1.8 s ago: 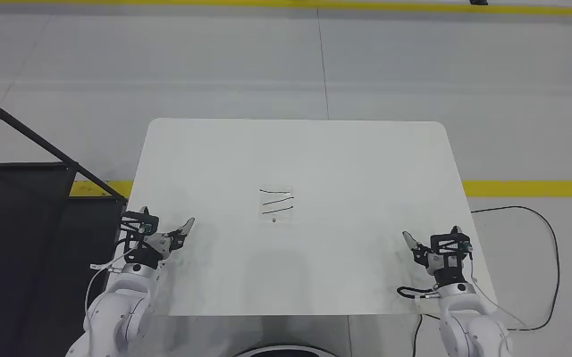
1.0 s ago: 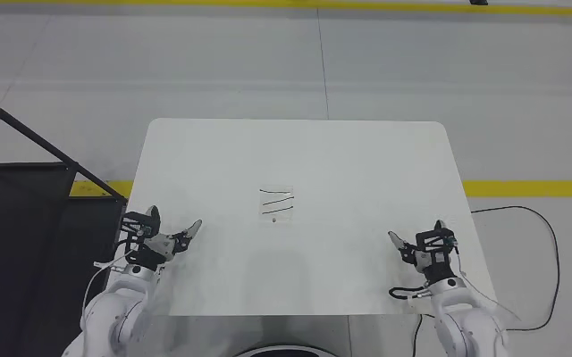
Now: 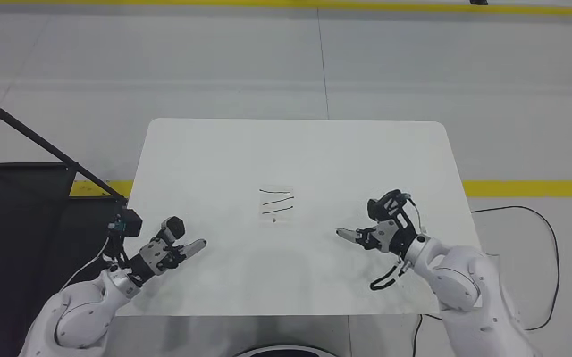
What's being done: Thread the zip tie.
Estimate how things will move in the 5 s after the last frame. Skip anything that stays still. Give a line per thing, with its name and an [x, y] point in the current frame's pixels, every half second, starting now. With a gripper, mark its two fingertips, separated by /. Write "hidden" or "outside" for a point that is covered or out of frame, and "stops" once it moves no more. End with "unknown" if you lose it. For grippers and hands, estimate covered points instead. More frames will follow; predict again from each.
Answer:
black zip tie: [278, 201] [278, 201] [278, 201] [278, 201] [278, 201] [278, 201] [278, 201] [278, 200] [279, 199] [279, 209] [277, 227]
robot's left gripper: [178, 220]/[205, 244] [189, 217]/[200, 234] [186, 216]/[195, 231] [191, 218]/[199, 232] [191, 218]/[199, 232] [191, 218]/[199, 232] [191, 218]/[199, 232] [191, 218]/[199, 232] [191, 218]/[199, 232] [204, 217]/[214, 245] [220, 223]/[225, 256]
robot's right gripper: [336, 233]/[370, 203] [303, 210]/[330, 194] [299, 205]/[326, 193] [285, 199]/[314, 197] [288, 197]/[303, 196] [288, 196]/[298, 196] [288, 196]/[295, 196] [290, 197]/[291, 197] [291, 194]/[291, 194] [289, 203]/[289, 203] [285, 222]/[285, 222]

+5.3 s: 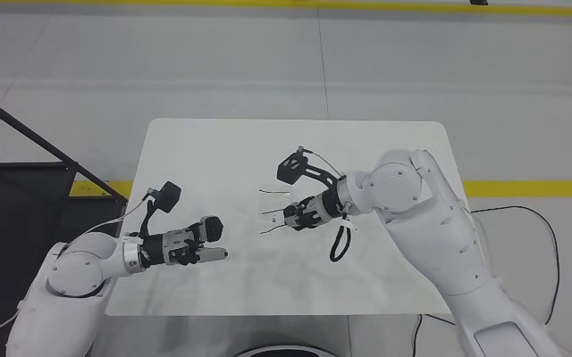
black zip tie: [277, 227] [262, 240] [262, 239] [260, 239] [258, 239] [257, 241] [254, 242] [252, 243] [249, 232] [246, 217] [244, 202]
robot's left gripper: [220, 223]/[225, 256] [239, 215]/[246, 259] [251, 219]/[252, 270] [254, 218]/[253, 266] [263, 233]/[263, 248] [265, 234]/[265, 250] [266, 232]/[266, 246] [266, 234]/[266, 234] [256, 216]/[256, 217] [254, 213]/[254, 213] [247, 183]/[248, 183]
robot's right gripper: [285, 222]/[285, 222] [275, 232]/[275, 232] [273, 231]/[274, 230] [270, 231]/[270, 231] [269, 232]/[269, 231] [268, 233]/[268, 233] [266, 235]/[266, 235] [265, 234]/[265, 233] [271, 237]/[284, 203] [274, 231]/[291, 197] [266, 219]/[276, 196]

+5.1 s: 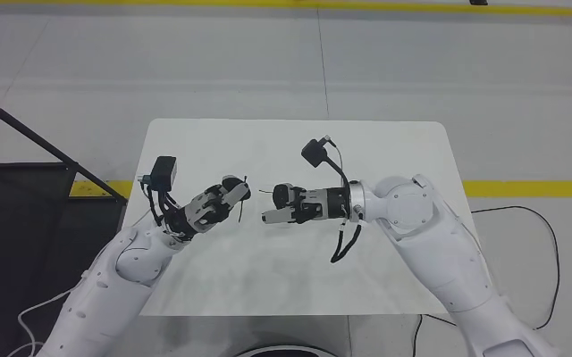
black zip tie: [243, 199] [247, 197] [252, 192] [254, 191] [257, 191] [263, 195] [267, 201] [266, 203] [265, 203] [263, 202] [259, 200]
robot's left gripper: [247, 182]/[247, 183] [253, 179]/[253, 179] [257, 173]/[257, 173] [257, 174]/[257, 174] [257, 174]/[257, 174] [249, 165]/[250, 197] [258, 178]/[253, 203] [266, 186]/[265, 200] [267, 188]/[266, 195] [265, 190]/[265, 191] [264, 189]/[264, 190]
robot's right gripper: [266, 219]/[276, 196] [256, 217]/[270, 195] [250, 212]/[258, 199] [249, 205]/[252, 200] [252, 201]/[252, 201] [260, 204]/[260, 204] [266, 214]/[266, 214] stops

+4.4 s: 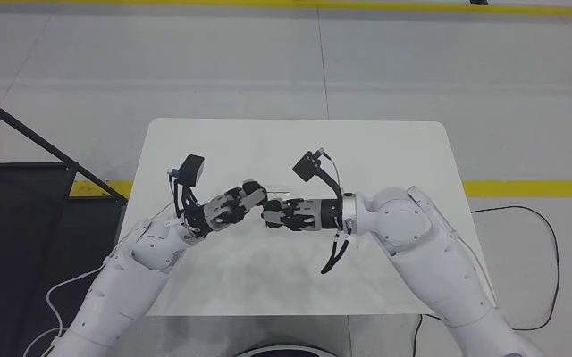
black zip tie: [264, 203] [260, 200] [256, 198] [245, 189] [240, 187] [235, 186] [235, 186] [235, 186] [235, 186] [236, 185] [244, 188]
black zip tie: hidden hidden [277, 211] [277, 211] [277, 211] [277, 211] [277, 211] [277, 211] [278, 209] [284, 201] [291, 200]
robot's left gripper: [266, 190]/[266, 191] [265, 190]/[265, 190] [256, 184]/[256, 184] [243, 175]/[243, 175] [234, 171]/[235, 171] [233, 171]/[233, 171] [233, 171]/[233, 171] [233, 171]/[233, 171] [233, 171]/[233, 171] [233, 171]/[233, 171] [244, 172]/[245, 172]
robot's right gripper: [262, 214]/[262, 214] [262, 215]/[262, 214] [267, 214]/[284, 197] [282, 198]/[312, 193] [280, 214]/[320, 204] [285, 206]/[308, 203] [284, 203]/[301, 201] [286, 203]/[296, 201] [291, 199]/[292, 199] [297, 190]/[297, 190] [311, 193]/[311, 193]

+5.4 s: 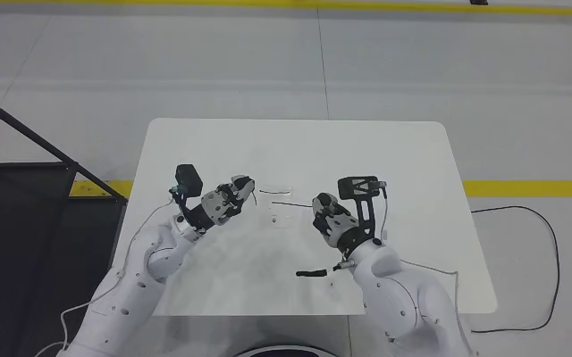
black zip tie: [294, 204] [292, 203] [289, 202] [289, 202] [288, 201] [287, 200] [286, 199] [285, 198] stops
robot's right gripper: [314, 199]/[314, 199] [310, 200]/[311, 200] [310, 198]/[310, 198] [310, 198]/[310, 198] [310, 198]/[310, 198] [308, 198]/[309, 198] [303, 193]/[303, 193] [303, 193]/[303, 193] [303, 193]/[303, 193] [303, 192]/[303, 192] [299, 190]/[299, 190]

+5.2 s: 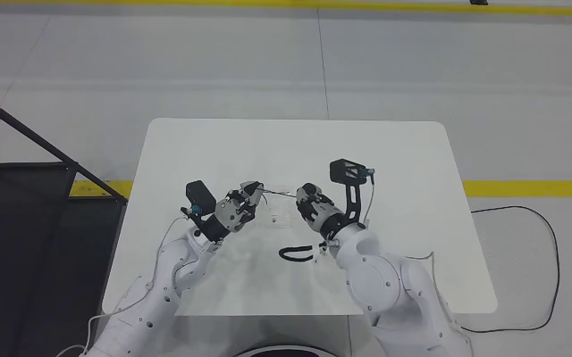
robot's right gripper: [298, 189]/[299, 189] [299, 188]/[300, 188] [299, 187]/[300, 187] [299, 187]/[299, 187] [299, 186]/[299, 186] [300, 186]/[300, 186] [299, 185]/[300, 185] [298, 184]/[298, 184] [293, 179]/[293, 179] [296, 182]/[296, 183] [296, 185]/[296, 185]

